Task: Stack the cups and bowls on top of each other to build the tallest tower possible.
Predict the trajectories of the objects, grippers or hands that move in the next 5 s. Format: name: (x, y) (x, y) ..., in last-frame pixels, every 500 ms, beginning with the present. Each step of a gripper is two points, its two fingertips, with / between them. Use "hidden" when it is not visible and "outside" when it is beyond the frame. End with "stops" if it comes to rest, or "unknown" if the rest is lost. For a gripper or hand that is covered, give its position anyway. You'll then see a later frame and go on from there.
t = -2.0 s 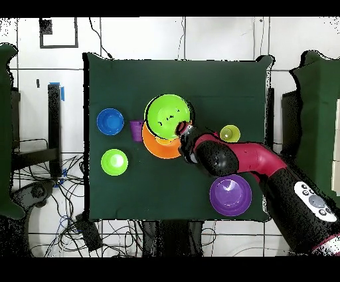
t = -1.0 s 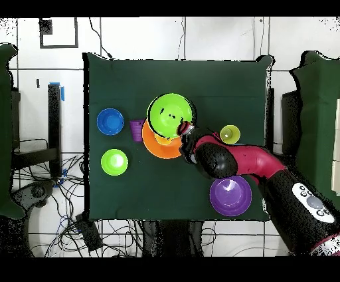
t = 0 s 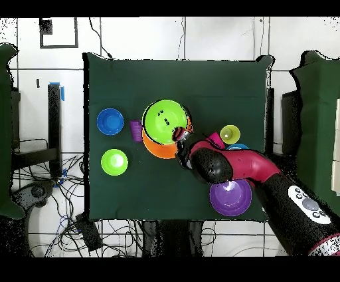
large green bowl: (165, 122) (164, 123) (163, 128) (163, 132) (164, 134) (163, 138) (163, 136) (163, 136) (165, 139) (163, 150) (164, 150)
gripper: (178, 129)/(178, 129) (178, 129)/(178, 129) (176, 135)/(176, 135) (177, 138)/(177, 138) (179, 139)/(179, 139) (174, 144)/(174, 144) (174, 142)/(174, 142) (174, 142)/(174, 142) (172, 141)/(177, 143) (169, 145)/(176, 149) (169, 146)/(177, 150)

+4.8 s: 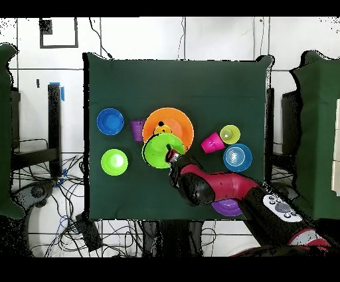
large green bowl: (164, 151) (165, 149) (164, 149) (164, 148) (163, 148) (164, 148) (163, 146) (163, 147) (161, 144) (160, 141) (159, 138)
yellow cup: (163, 134) (164, 133) (165, 132) (165, 132) (165, 132) (165, 132) (165, 131) (165, 130) (166, 128) (167, 126) (168, 123)
gripper: (169, 146)/(177, 149) (170, 146)/(177, 150) (169, 145)/(177, 149) (171, 143)/(179, 147) (174, 138)/(182, 142) (176, 135)/(183, 140) (175, 133)/(182, 138) (175, 133)/(182, 139) (171, 131)/(179, 136) (171, 128)/(179, 134) (171, 126)/(178, 132)

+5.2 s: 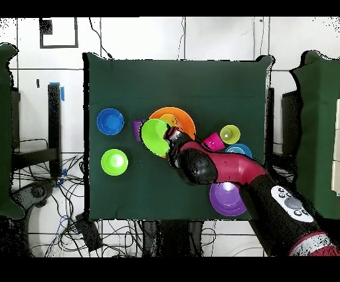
large green bowl: (158, 138) (159, 134) (162, 130) (167, 127) (168, 126) (167, 126) (168, 118) (148, 98) (144, 98) stops
gripper: (170, 125)/(178, 131) (170, 121)/(178, 127) (174, 118)/(181, 124) (180, 115)/(187, 122) (181, 113)/(188, 120) (179, 114)/(186, 120) (184, 110)/(191, 116) (198, 110)/(204, 118) (186, 111)/(192, 118) (172, 114)/(180, 120) (177, 114)/(185, 120)

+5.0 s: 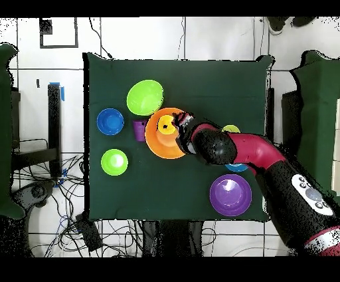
gripper: (177, 114)/(185, 120) (191, 109)/(198, 116) (206, 114)/(212, 122) (206, 112)/(213, 119) (214, 107)/(222, 114) (232, 105)/(239, 113) (237, 107)/(244, 115) (234, 111)/(241, 119) (231, 108)/(238, 116) (233, 106)/(240, 114) (242, 112)/(249, 121)

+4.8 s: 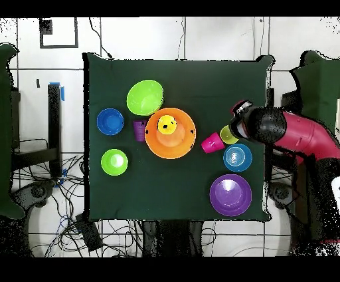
gripper: (241, 109)/(248, 118) (241, 119)/(248, 128) (236, 124)/(242, 133) (236, 122)/(242, 131) (231, 121)/(237, 129) (227, 126)/(233, 134) (227, 126)/(233, 134) (228, 127)/(234, 135) (221, 125)/(227, 133) (217, 124)/(224, 132) (223, 125)/(229, 132)

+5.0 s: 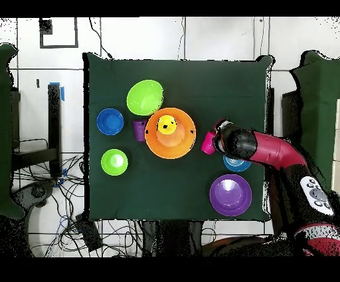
gripper: (222, 125)/(228, 132) (235, 124)/(241, 132) (239, 122)/(245, 131) (229, 122)/(235, 130) (218, 118)/(224, 126) (218, 117)/(225, 125) (220, 120)/(226, 128) (218, 126)/(223, 134) (214, 129)/(220, 137) (220, 131)/(221, 132) (226, 131)/(226, 131)

